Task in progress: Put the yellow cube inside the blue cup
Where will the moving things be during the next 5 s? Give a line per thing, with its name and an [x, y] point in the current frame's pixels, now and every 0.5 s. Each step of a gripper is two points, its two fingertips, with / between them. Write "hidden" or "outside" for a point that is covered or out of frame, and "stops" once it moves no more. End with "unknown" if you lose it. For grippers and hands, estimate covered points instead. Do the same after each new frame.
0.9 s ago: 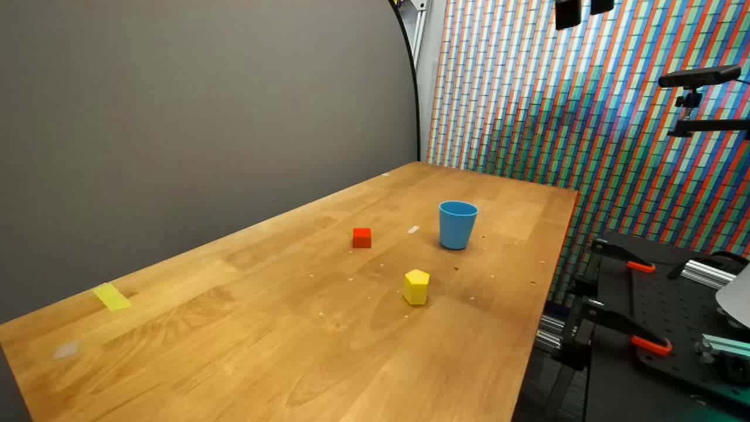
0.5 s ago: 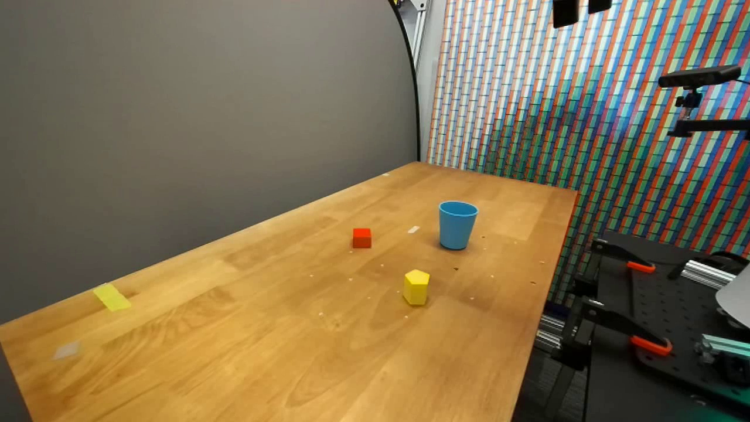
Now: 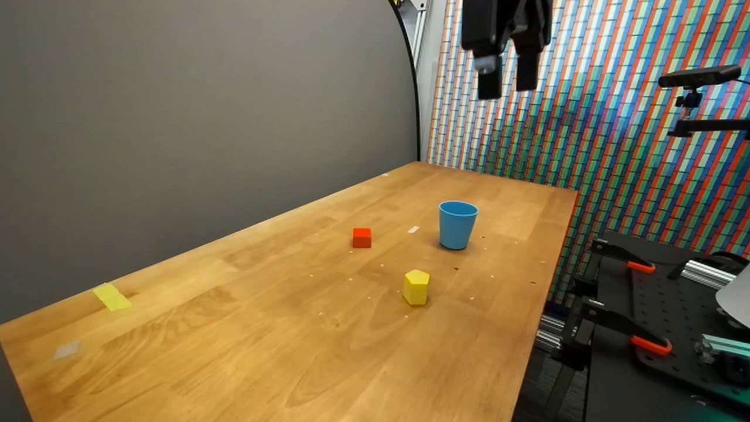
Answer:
yellow block: [416, 287] [416, 287] [416, 287] [416, 287] [416, 287] [419, 284] [423, 280] [418, 187] [459, 154] [474, 171] hidden
gripper: [522, 93]/[489, 102] [489, 206]/[461, 233] [467, 246]/[444, 282] [448, 256]/[429, 293] [431, 254]/[410, 289] [426, 264]/[409, 292] [429, 277]/[417, 293] [421, 187]/[403, 195] [467, 153]/[447, 158] [483, 171]/[463, 177] [481, 185]/[462, 191]

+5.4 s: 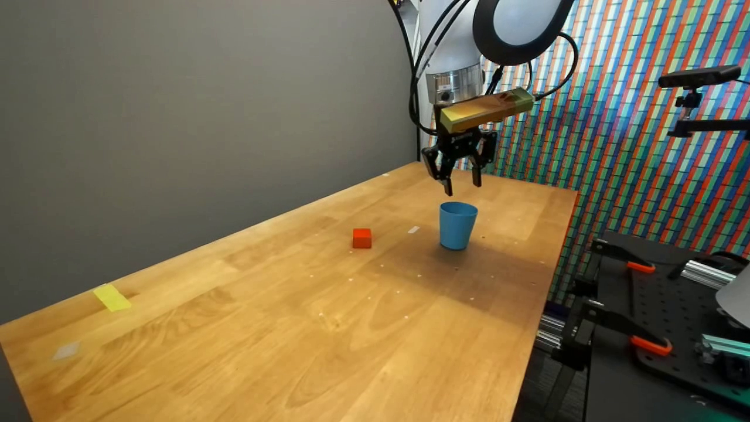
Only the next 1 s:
gripper: [475, 185]/[450, 194] [481, 177]/[440, 187] [538, 110]/[511, 121]

